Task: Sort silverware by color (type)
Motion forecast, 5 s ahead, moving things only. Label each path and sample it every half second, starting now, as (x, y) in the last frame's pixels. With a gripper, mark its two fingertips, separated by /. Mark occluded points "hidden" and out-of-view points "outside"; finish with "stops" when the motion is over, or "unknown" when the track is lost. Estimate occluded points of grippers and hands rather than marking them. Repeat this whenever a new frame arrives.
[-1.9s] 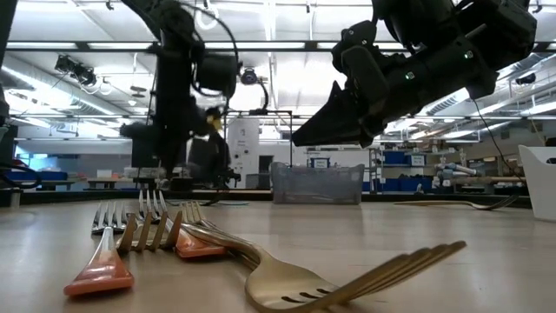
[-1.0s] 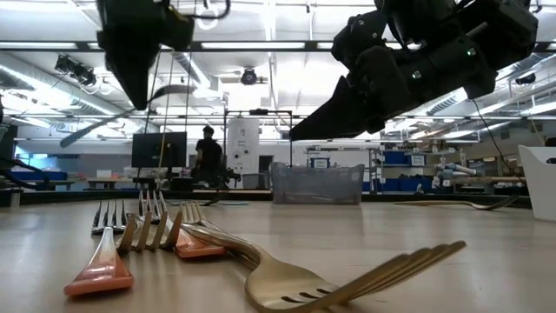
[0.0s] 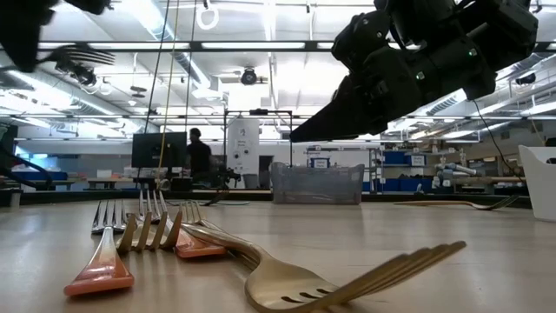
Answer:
silver fork: (39, 62) (19, 44) hidden hidden hidden hidden hidden hidden hidden hidden hidden
robot's left gripper: (21, 68)/(22, 67) outside outside outside outside outside outside (48, 113)/(47, 115) (125, 126)/(124, 128) (181, 125)/(178, 123) (223, 101)/(216, 99)
robot's right gripper: (294, 136)/(293, 137) (294, 136)/(293, 137) (293, 136)/(293, 137) (293, 135)/(292, 136) (293, 135)/(292, 136) (293, 135)/(292, 136) (294, 134)/(293, 136) (295, 134)/(293, 135) (300, 144)/(298, 145) (308, 152)/(306, 153) (322, 147)/(321, 149)

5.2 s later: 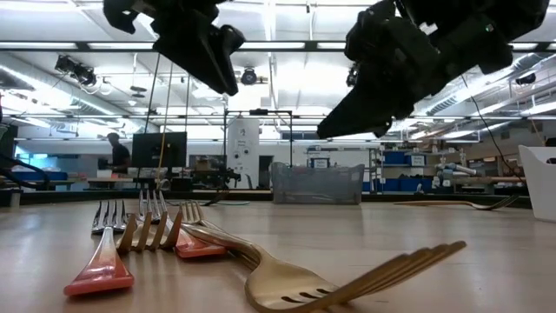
gold fork: (219, 235) (219, 235) (219, 235) (219, 235) (219, 235) (219, 235) (219, 235) (219, 235) (221, 235) (235, 233) (256, 231)
gold fork: (149, 232) (149, 232) (149, 232) (149, 232) (149, 232) (149, 232) (149, 232) (149, 232) (148, 233) (136, 234) (129, 235)
red-handled fork: (104, 254) (104, 254) (104, 254) (104, 254) (104, 254) (104, 254) (104, 254) (104, 254) (102, 254) (90, 256) (82, 256)
red-handled fork: (179, 231) (179, 231) (179, 231) (179, 231) (179, 231) (179, 231) (179, 231) (179, 231) (177, 231) (171, 232) (167, 233)
robot's left gripper: (233, 91)/(223, 89) (223, 68)/(208, 63) (203, 92)/(188, 91) (209, 116)/(195, 115) (217, 103)/(202, 99) (214, 145)/(193, 143) (189, 157)/(161, 156) (215, 196)/(191, 200) (225, 212)/(200, 219) (226, 225)/(209, 230) (217, 233)/(216, 233)
robot's right gripper: (319, 131)/(320, 134) (340, 109)/(342, 115) (324, 116)/(327, 122) (325, 112)/(327, 117) (325, 112)/(327, 117) (321, 106)/(323, 111) (322, 105)/(324, 110) (320, 98)/(323, 103) (320, 99)/(323, 104) (319, 98)/(322, 103) (323, 88)/(325, 93)

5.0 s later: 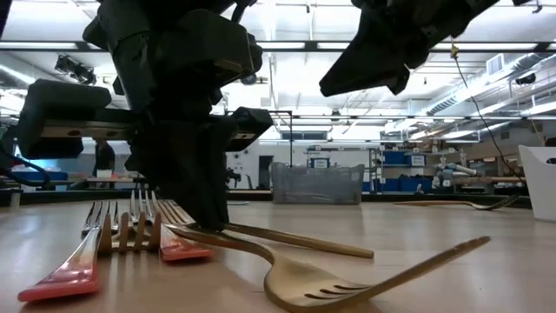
gold fork: (256, 231) (263, 210) (279, 182) (284, 147) (302, 119) (320, 96) (332, 78) (332, 74) (349, 80) (419, 97) (505, 86)
robot's left gripper: (217, 233)/(216, 233) (227, 211)/(226, 211) (269, 182)/(269, 182) (283, 150)/(283, 150) (296, 118)/(296, 118) (315, 95)/(315, 95) (327, 76)/(328, 76) (327, 78)/(328, 76) (327, 68)/(329, 56) (297, 64)/(294, 57) (293, 59)/(290, 52)
robot's right gripper: (323, 88)/(325, 93) (336, 96)/(337, 101) (338, 107)/(338, 109) (347, 100)/(346, 95) (341, 72)/(336, 63) (349, 87)/(343, 77) (348, 86)/(343, 78) (347, 85)/(346, 84) (357, 96)/(356, 94) (437, 79)/(434, 79) (530, 77)/(526, 77)

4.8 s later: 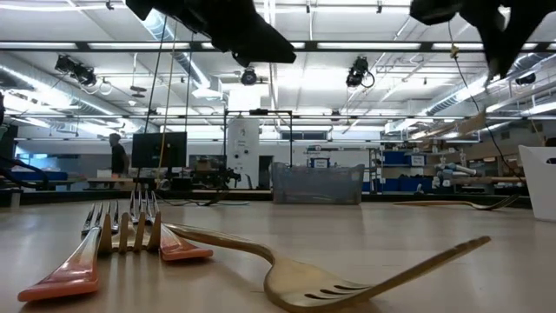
gold fork: (482, 108) (539, 53) hidden (536, 52) (528, 57) (541, 88) (546, 114) (546, 125) (551, 139) (548, 144) hidden
robot's left gripper: (293, 58)/(290, 50) (292, 64)/(291, 57) (293, 66)/(291, 60) (293, 67)/(291, 61) (291, 70)/(289, 64) (285, 73)/(283, 68) (289, 71)/(286, 69) (292, 65)/(290, 63) stops
robot's right gripper: (499, 80)/(495, 80) (547, 64)/(542, 64) outside outside outside outside outside outside outside outside outside

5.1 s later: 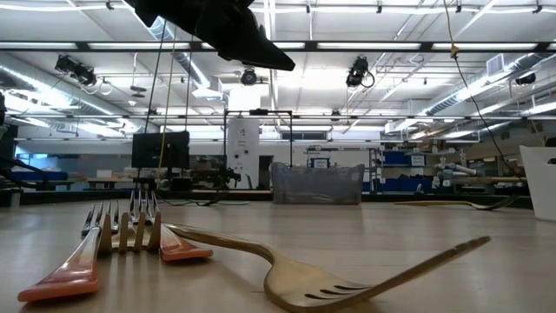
robot's left gripper: (292, 66)/(290, 63) (291, 67)/(289, 64) (281, 82)/(278, 79) (266, 89)/(262, 83) (240, 96)/(232, 88) (193, 121)/(180, 116) (168, 117)/(149, 113) (166, 153)/(146, 154) (183, 155)/(165, 155) (191, 150)/(174, 151) (204, 133)/(189, 130)
robot's right gripper: outside outside outside outside (485, 137)/(481, 135) (454, 140)/(449, 134) (440, 153)/(434, 148) (430, 139)/(428, 139) (435, 152)/(436, 151) (436, 158)/(439, 158) (436, 180)/(439, 179)

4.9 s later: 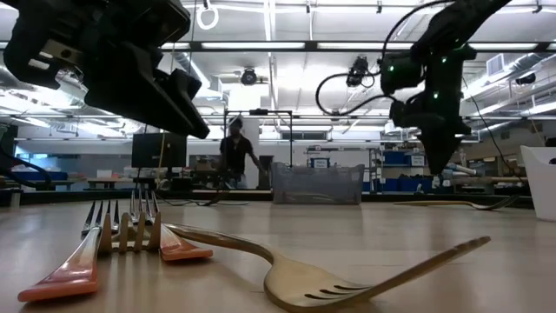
gold fork: (457, 203) (457, 203) (458, 203) (458, 203) (456, 203) (455, 203) (452, 202) (448, 199) (443, 198) (437, 197) (428, 188)
robot's left gripper: (204, 133)/(189, 129) (204, 133)/(189, 130) (201, 137)/(186, 134) (199, 140)/(184, 137) (198, 141)/(183, 139) (198, 141)/(183, 138) (198, 141)/(183, 139) (198, 141)/(183, 139) (192, 149)/(176, 148) (197, 112)/(184, 106) (212, 63)/(202, 56)
robot's right gripper: (435, 174)/(438, 173) (445, 196)/(448, 194) (449, 203)/(452, 202) (451, 202)/(451, 202) (450, 197)/(450, 197) (449, 194)/(451, 193) (449, 205)/(451, 203) (450, 206)/(451, 206) (440, 201)/(441, 201) (435, 201)/(436, 201) (415, 194)/(416, 194)

